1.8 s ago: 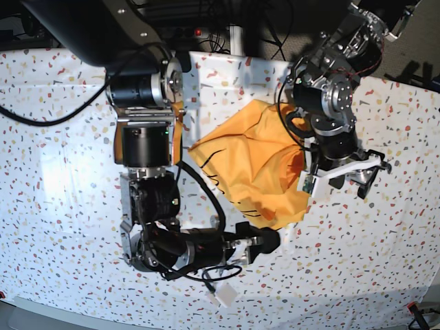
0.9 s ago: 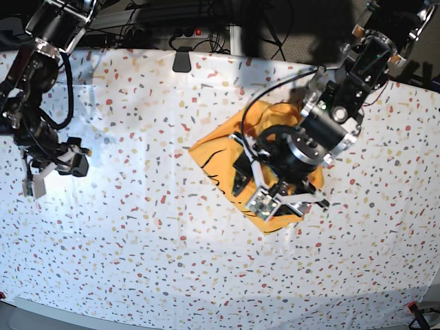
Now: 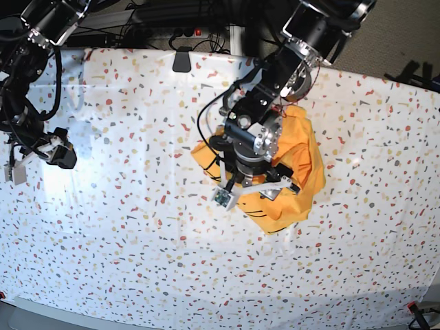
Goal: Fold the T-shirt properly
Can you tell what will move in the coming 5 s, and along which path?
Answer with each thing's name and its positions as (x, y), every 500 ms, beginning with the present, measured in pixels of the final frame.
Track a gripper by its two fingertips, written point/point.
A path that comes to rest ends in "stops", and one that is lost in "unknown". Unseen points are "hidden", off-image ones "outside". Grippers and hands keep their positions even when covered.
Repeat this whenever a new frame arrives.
orange T-shirt with black lettering: (266, 164) (269, 164) (275, 158) (277, 153) (298, 147) (301, 144) (302, 145) (301, 144) (304, 143) stops
robot's left gripper: (264, 194)/(244, 180) (260, 201)/(259, 200) (284, 165)/(283, 165) (279, 136)/(278, 135) (318, 158)/(317, 158) (304, 154)/(303, 154) (313, 154)/(312, 154) (300, 158)/(299, 158) (319, 162)/(318, 162) (324, 164)/(322, 164) (322, 168)/(321, 168)
robot's right gripper: (72, 174)/(61, 173) (73, 174)/(61, 173) (75, 178)/(64, 177) (112, 205)/(102, 208) (159, 230)/(147, 236) (160, 229)/(148, 236) (165, 226)/(144, 238) (173, 223)/(152, 235) stops

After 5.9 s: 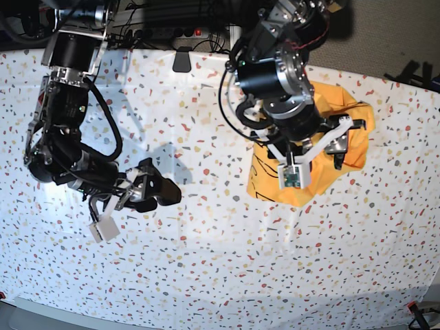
orange T-shirt with black lettering: (307, 142) (307, 142) (314, 143) (317, 149) (298, 155) (280, 158) (280, 158) (280, 158) (280, 158) (276, 164) (274, 161)
robot's left gripper: (337, 168)/(309, 170) (306, 157)/(278, 157) (331, 136)/(306, 135) (345, 134)/(323, 132) (308, 168)/(285, 162) (259, 157)/(236, 147) (260, 194)/(236, 183) (290, 216)/(268, 205) (295, 204)/(271, 199) (265, 193)/(244, 186) (264, 223)/(239, 216)
robot's right gripper: (176, 205)/(155, 217) (226, 206)/(206, 223) (299, 213)/(279, 230) (284, 178)/(266, 192) (244, 151)/(227, 165) (223, 148)/(205, 162) (194, 178)/(176, 187) (227, 195)/(209, 206) (232, 193)/(213, 204) (230, 188)/(212, 200) (191, 227)/(170, 234)

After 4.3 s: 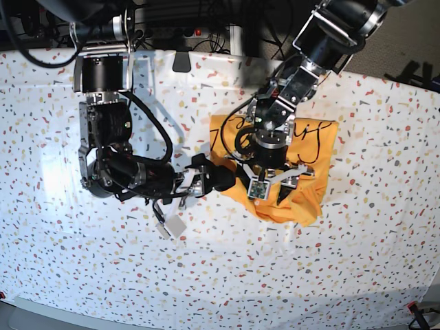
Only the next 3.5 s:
robot's left gripper: (265, 193)/(244, 186) (270, 196)/(249, 188) (294, 230)/(268, 224) (380, 166)/(354, 163) (386, 71)/(361, 67) outside (349, 12)/(333, 7) unknown
robot's right gripper: (230, 188)/(212, 199) (220, 216)/(201, 225) (151, 202)/(130, 211) (107, 123)/(85, 132) (125, 26)/(104, 32) outside outside unknown

